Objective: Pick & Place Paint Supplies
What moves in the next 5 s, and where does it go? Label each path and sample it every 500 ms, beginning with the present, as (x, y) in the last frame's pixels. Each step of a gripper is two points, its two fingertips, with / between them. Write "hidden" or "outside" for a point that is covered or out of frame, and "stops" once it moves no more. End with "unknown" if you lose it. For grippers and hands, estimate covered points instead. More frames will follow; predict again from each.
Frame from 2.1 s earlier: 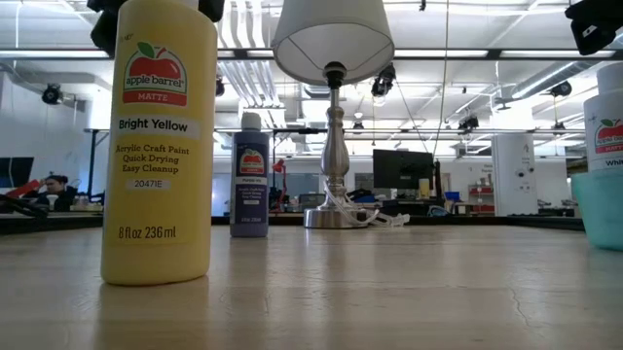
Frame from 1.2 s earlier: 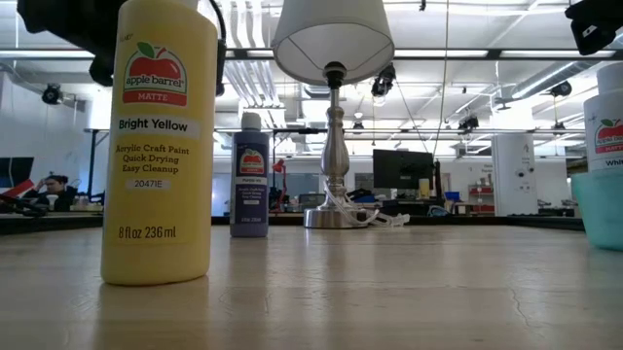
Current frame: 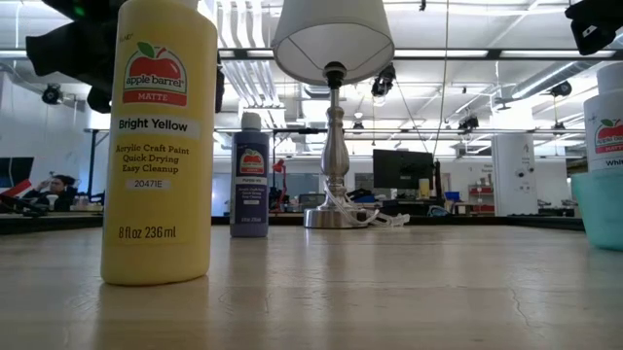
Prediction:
left gripper: (215, 114)/(101, 111) (216, 116)/(101, 113) (217, 117)/(103, 114) (220, 112)/(114, 108) (237, 82)/(152, 81) (267, 41)/(199, 47) (292, 23)/(210, 11) (294, 9)/(212, 7) outside (291, 32)/(238, 30) (273, 78)/(249, 87)

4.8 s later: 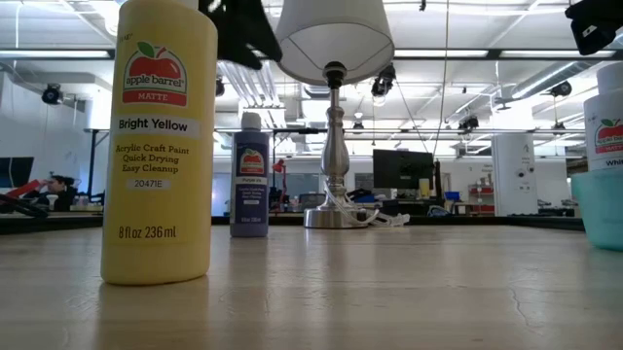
purple paint bottle: (250, 177) (250, 177) (250, 177) (250, 177) (250, 177) (251, 177) (257, 178) (262, 179) (266, 180) stops
left gripper: (279, 58)/(259, 68) (263, 107)/(234, 116) (239, 171)/(206, 170) (241, 200)/(214, 204) (253, 224)/(216, 216) (265, 227)/(222, 220) (277, 223)/(237, 219) (283, 211)/(245, 209) (284, 194)/(246, 194) (286, 184)/(248, 185) (287, 182)/(249, 184)

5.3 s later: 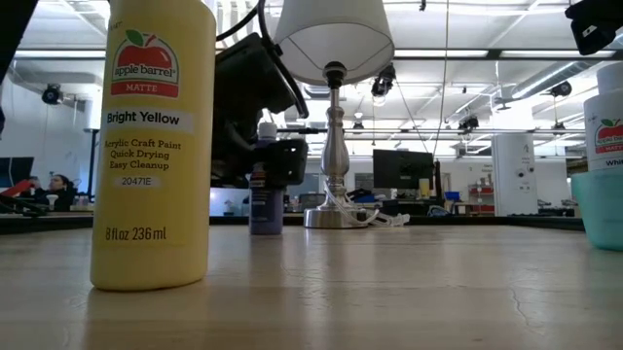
purple paint bottle: (267, 181) (292, 175) (328, 143) (342, 85) (341, 76) (340, 50) (340, 50) (351, 52) (359, 47) (355, 55) (354, 57)
left gripper: (284, 182)/(249, 184) (306, 176)/(273, 174) (339, 144)/(306, 139) (354, 80)/(321, 86) (355, 65)/(320, 78) (354, 30)/(320, 49) (354, 27)/(322, 42) (363, 34)/(330, 42) (367, 33)/(335, 39) (361, 44)/(330, 49) (359, 46)/(328, 51)
right gripper: (584, 53)/(613, 41) (584, 53)/(613, 41) (584, 53)/(613, 41) (583, 50)/(612, 36) (577, 31)/(606, 14) (549, 16)/(577, 2) outside outside (474, 7)/(483, 0) (450, 18)/(450, 0) (439, 25)/(438, 0)

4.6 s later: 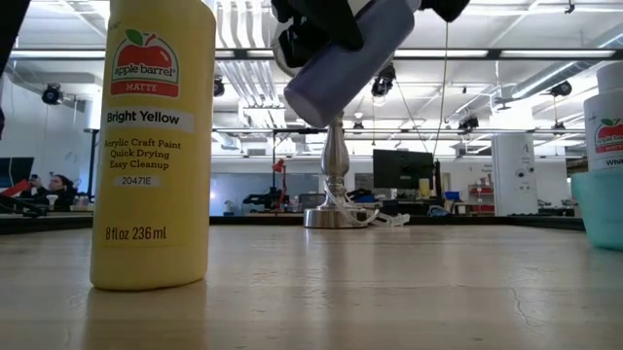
purple paint bottle: (354, 56) (353, 57) (353, 57) (352, 57) (352, 57) (387, 63) (430, 70) (473, 77) hidden hidden hidden
left gripper: (360, 46)/(329, 51) (359, 46)/(328, 51) (358, 47)/(327, 51) (358, 47)/(327, 52) (358, 47)/(327, 52) (357, 49)/(331, 59) (355, 51)/(335, 68) (353, 52)/(340, 76) (349, 63)/(338, 85) (345, 76)/(334, 94) (342, 88)/(330, 103)
right gripper: (446, 20)/(443, 0) (437, 26)/(437, 0) (428, 31)/(431, 0) (426, 32)/(429, 0) (424, 32)/(426, 2) (436, 26)/(446, 4) (452, 18)/(473, 6) (468, 10)/(499, 7) outside outside outside

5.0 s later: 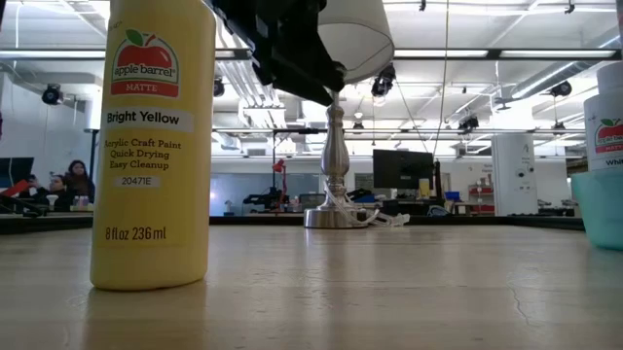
left gripper: (342, 88)/(330, 103) (345, 87)/(332, 103) (346, 87)/(333, 103) (347, 86)/(333, 103) (348, 86)/(333, 102) (348, 86)/(333, 102) (348, 86)/(333, 102) (348, 86)/(333, 102) (340, 77)/(325, 96) (308, 45)/(292, 72) outside

